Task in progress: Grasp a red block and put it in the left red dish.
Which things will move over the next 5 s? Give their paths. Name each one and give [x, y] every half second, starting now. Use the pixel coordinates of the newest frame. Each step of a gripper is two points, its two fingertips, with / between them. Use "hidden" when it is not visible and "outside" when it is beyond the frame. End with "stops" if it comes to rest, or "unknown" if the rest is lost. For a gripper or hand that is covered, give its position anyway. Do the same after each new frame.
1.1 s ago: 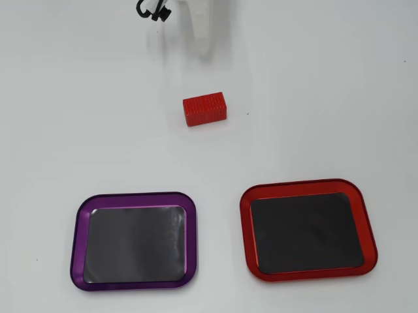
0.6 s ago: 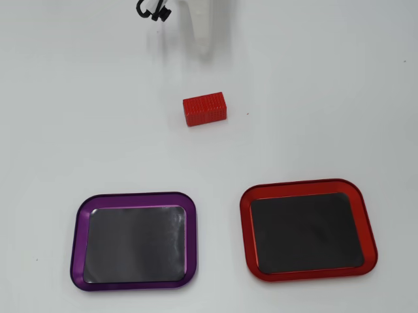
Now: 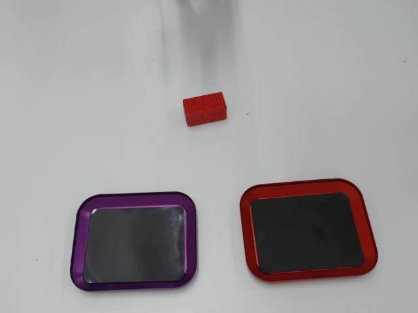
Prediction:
red block: [204, 109] [204, 109] [204, 109] [204, 106] [227, 74] [275, 53] [312, 108] [346, 181] [346, 203] [345, 226] [345, 240]
gripper: [195, 17]/[195, 18] [198, 51]/[198, 68] [199, 90]/[199, 121] [200, 100]/[200, 114] [207, 93]/[207, 97] [289, 35]/[291, 30] [320, 132]/[324, 132] [347, 189]/[352, 191] [343, 197]/[352, 202] [327, 154]/[350, 170] [270, 17]/[287, 16]

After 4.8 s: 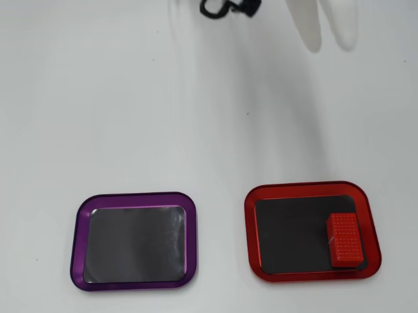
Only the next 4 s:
gripper: [311, 53]/[336, 57] [228, 14]/[234, 12] [220, 50]/[225, 59] [211, 48]/[211, 49] stops

